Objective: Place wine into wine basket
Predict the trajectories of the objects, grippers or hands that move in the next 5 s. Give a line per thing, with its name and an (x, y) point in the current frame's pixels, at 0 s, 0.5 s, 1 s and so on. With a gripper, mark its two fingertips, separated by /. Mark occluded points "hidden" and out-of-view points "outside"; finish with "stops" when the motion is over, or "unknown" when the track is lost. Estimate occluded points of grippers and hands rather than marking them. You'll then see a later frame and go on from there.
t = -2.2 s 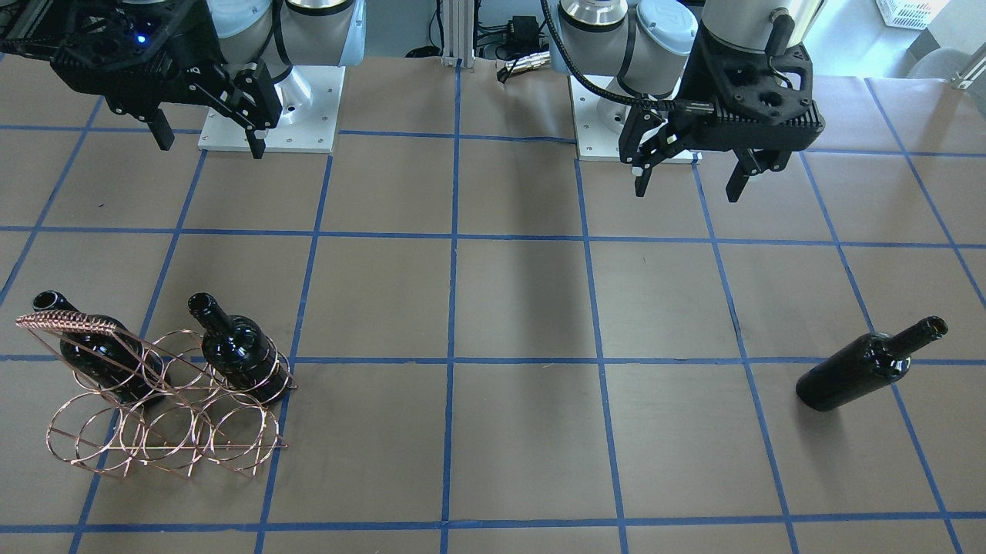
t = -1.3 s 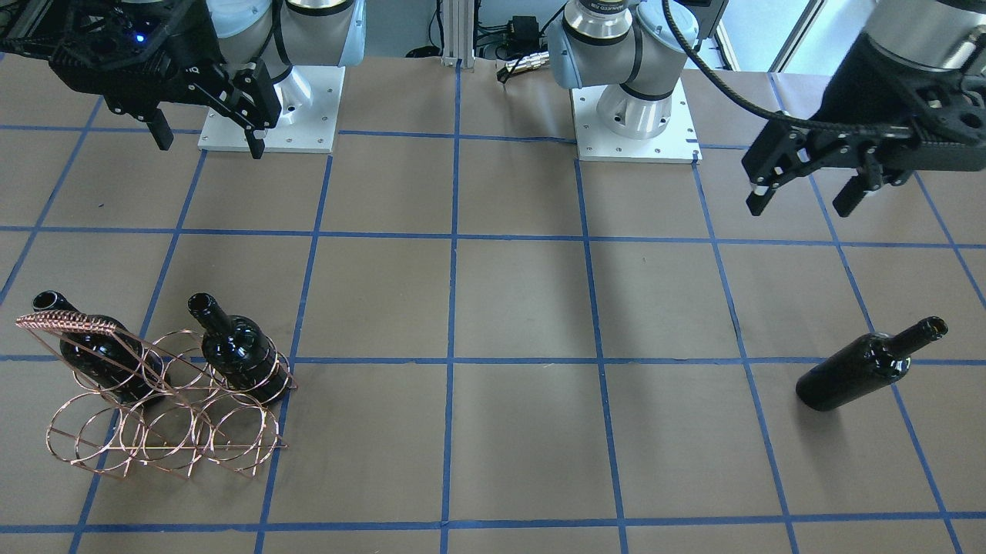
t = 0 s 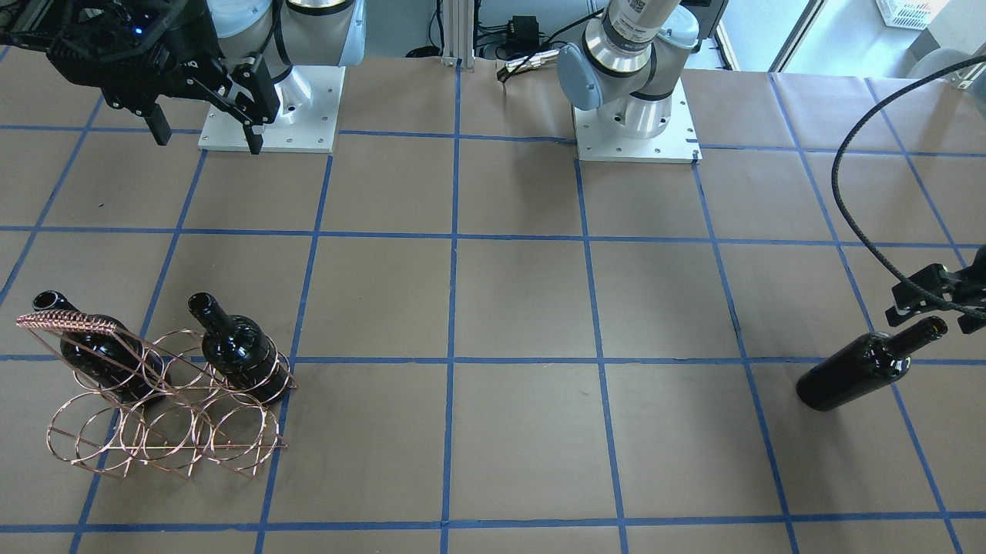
dark wine bottle: (866, 366) (866, 366) (866, 366) (866, 366) (866, 366) (866, 366) (848, 350) (777, 314) (640, 278) (576, 258) (532, 244)
robot's left gripper: (958, 326)/(891, 320) (958, 346)/(892, 342) (949, 344)/(885, 342) (938, 340)/(879, 340) (924, 342)/(883, 342) (910, 340)/(888, 341) (910, 318)/(887, 319) (826, 282)/(803, 285) (674, 240)/(651, 245) (580, 198)/(558, 204) (544, 202)/(523, 208)

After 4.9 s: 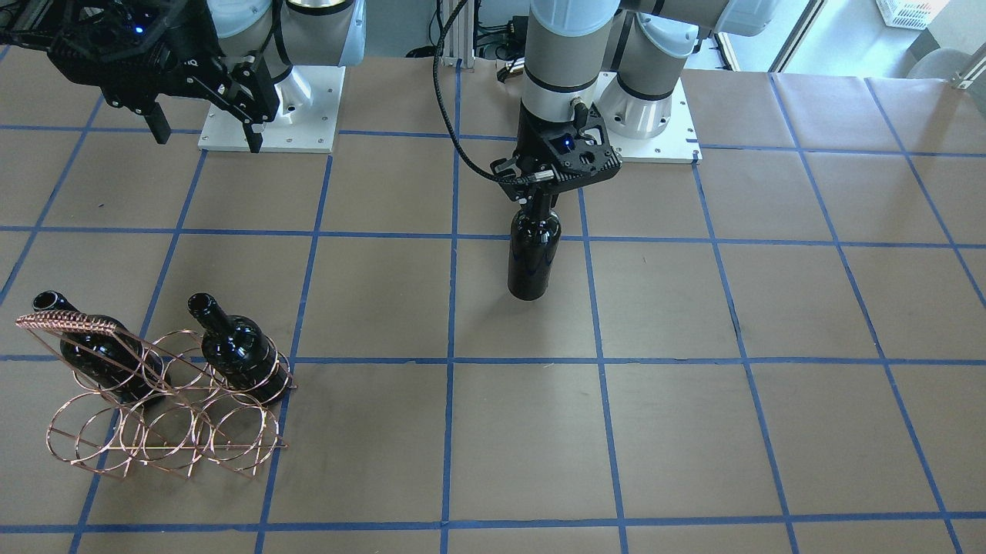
dark wine bottle: (533, 245) (527, 240) (526, 235) (534, 231) stops
robot's left gripper: (548, 203)/(527, 209) (539, 199)/(519, 205) (547, 196)/(527, 201) (553, 193)/(533, 198) (552, 195)/(532, 199) (547, 194)/(527, 199) (547, 194)/(527, 198) (546, 194)/(525, 198) (562, 188)/(512, 198) (591, 190)/(530, 200) (676, 199)/(607, 208)
robot's right gripper: (257, 148)/(171, 139) (257, 148)/(172, 139) (258, 150)/(172, 142) (254, 151)/(168, 142) (254, 154)/(168, 146) (253, 155)/(166, 146) (256, 157)/(170, 148) (258, 158)/(174, 146) (256, 157)/(173, 142) (256, 153)/(172, 139) (289, 151)/(206, 142)

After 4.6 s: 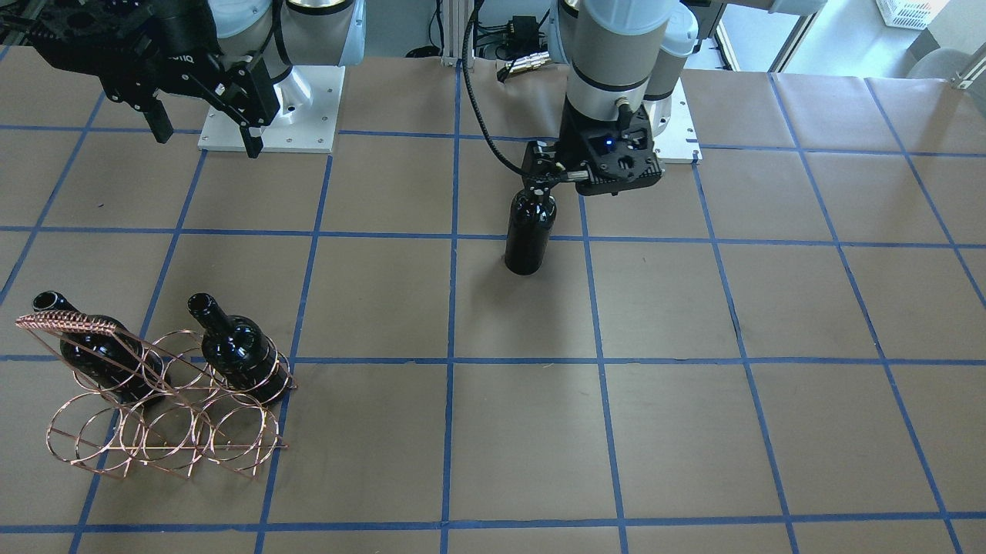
dark wine bottle: (530, 225) (530, 225) (530, 225) (530, 225) (530, 225) (530, 225) (530, 225) (530, 225) (523, 223) (489, 213) (331, 194)
robot's left gripper: (606, 191)/(543, 201) (692, 200)/(623, 209) (774, 199)/(706, 213) (802, 197)/(734, 212) (825, 196)/(757, 212) (850, 195)/(786, 215) (849, 194)/(786, 213) (847, 194)/(783, 213) (841, 195)/(778, 214) (831, 195)/(769, 214) (776, 193)/(710, 211)
robot's right gripper: (256, 153)/(173, 138) (305, 150)/(222, 143) (416, 168)/(338, 161) (524, 169)/(455, 156) (576, 177)/(514, 164) (575, 177)/(518, 166) (563, 178)/(518, 170) (555, 180)/(525, 175) (549, 179)/(528, 175) (486, 159)/(463, 155) (311, 127)/(283, 125)

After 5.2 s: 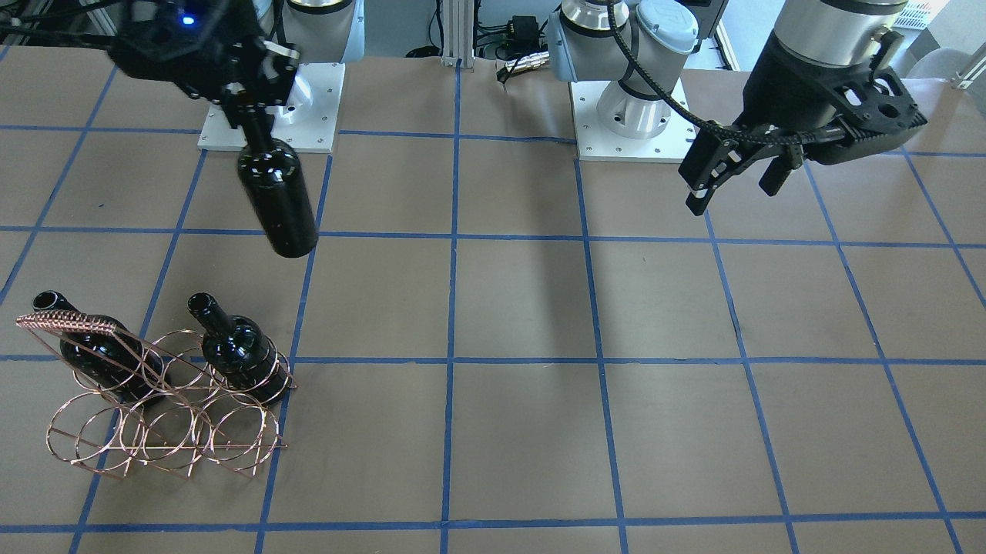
dark wine bottle: (274, 188) (192, 220) (135, 251) (129, 280) (123, 309) (133, 325) (146, 339) (161, 351) stops
robot's left gripper: (756, 192)/(689, 209) (705, 193)/(635, 208) (689, 196)/(621, 211) (679, 196)/(610, 210) (674, 196)/(604, 212) (696, 196)/(621, 207) (731, 198)/(654, 205) stops
robot's right gripper: (254, 127)/(224, 124) (138, 157)/(105, 153) (89, 187)/(56, 182) (87, 236)/(54, 233) (83, 264)/(50, 261) (94, 276)/(62, 273) (112, 289)/(81, 286) (132, 313)/(103, 311) (138, 314)/(105, 311) (147, 265)/(62, 258) (199, 156)/(110, 151)

